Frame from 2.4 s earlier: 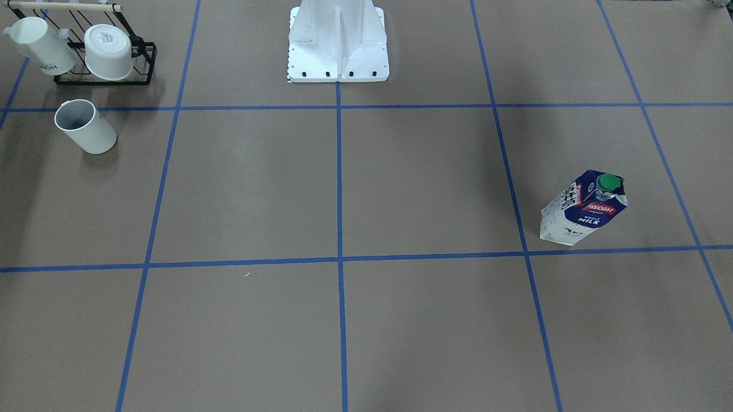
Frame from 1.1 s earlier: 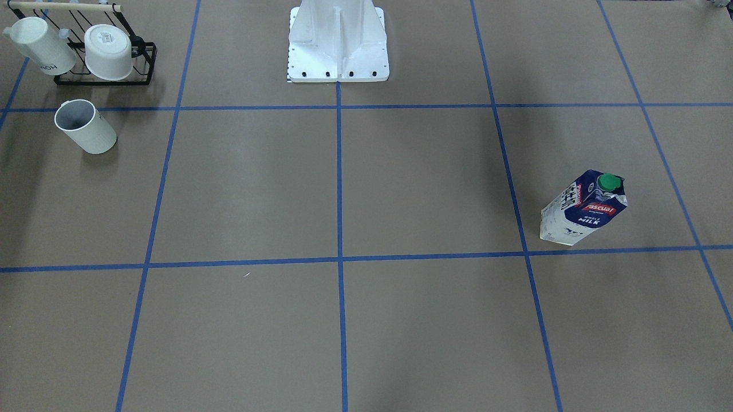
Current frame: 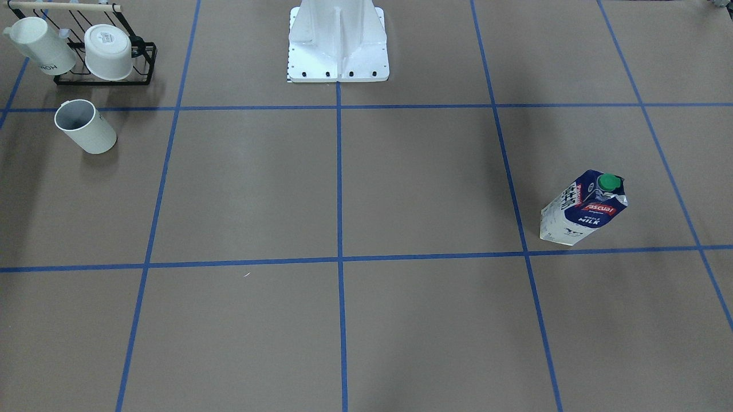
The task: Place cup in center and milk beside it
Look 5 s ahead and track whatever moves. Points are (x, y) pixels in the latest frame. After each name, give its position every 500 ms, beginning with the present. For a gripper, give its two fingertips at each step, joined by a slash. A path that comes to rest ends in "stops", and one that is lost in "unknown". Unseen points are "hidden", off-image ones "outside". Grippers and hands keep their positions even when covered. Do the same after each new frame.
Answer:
robot's right gripper: outside outside outside outside (10, 167)/outside (54, 137)/(9, 148) (65, 125)/(21, 136) (72, 119)/(30, 130) (82, 121)/(40, 132) (84, 126)/(48, 136) (76, 132)/(73, 133)

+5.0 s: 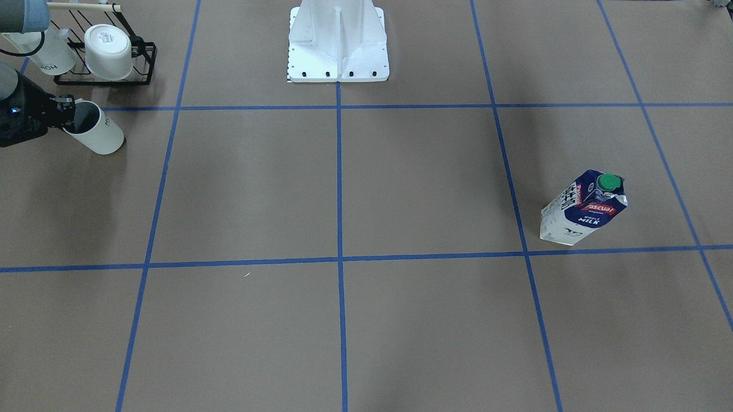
white mug: (93, 127) (100, 161) (175, 211) (277, 259) (312, 254) (329, 252) stops
robot's left gripper: outside outside outside outside outside outside outside (724, 131)/(673, 121) (632, 146)/(583, 135) (623, 172)/(575, 161) (636, 178)/(587, 169)
robot's right gripper: (76, 133)/(73, 133) (66, 158)/(64, 158) (135, 212)/(132, 213) (264, 259)/(262, 259) (309, 247)/(306, 246) (322, 249)/(300, 245) (297, 255)/(250, 252) (219, 256)/(173, 255) (181, 253)/(135, 253) stops

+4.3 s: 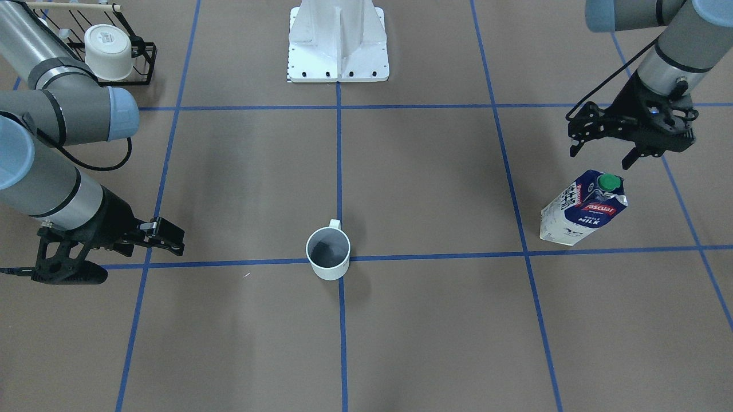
blue and white milk carton: (582, 208) (582, 208) (582, 208) (582, 208) (582, 208) (581, 207) (580, 207) (573, 205) (542, 205) (474, 222) (406, 239)
robot's left gripper: (623, 166)/(574, 155) (632, 176)/(583, 167) (638, 185)/(589, 177) (636, 192)/(587, 184) (633, 198)/(585, 191) (628, 198)/(581, 191) (618, 198)/(584, 193) (609, 190)/(584, 186) (575, 192)/(547, 191) (474, 232)/(448, 234) (411, 237)/(386, 240)

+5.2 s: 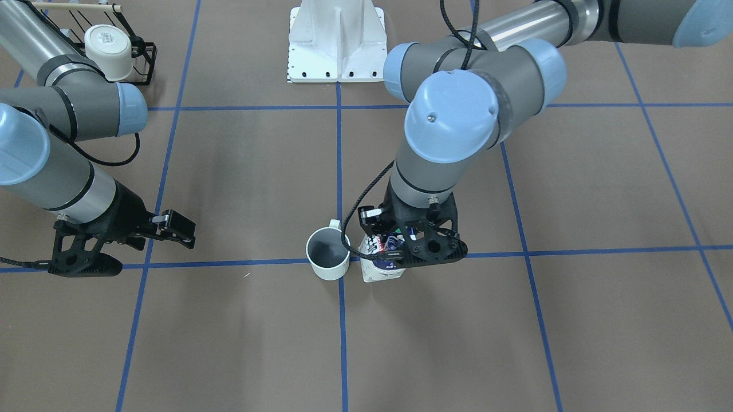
robot's left gripper: (402, 232)/(378, 235) (396, 227)/(372, 230) (405, 226)/(367, 231) (434, 209)/(380, 213) (572, 176)/(520, 182) outside/(682, 187) outside outside outside outside outside
robot's right gripper: (192, 245)/(146, 247) (191, 245)/(146, 247) (192, 245)/(146, 247) (174, 240)/(128, 242) (137, 248)/(90, 250) (45, 260)/outside outside outside outside outside outside

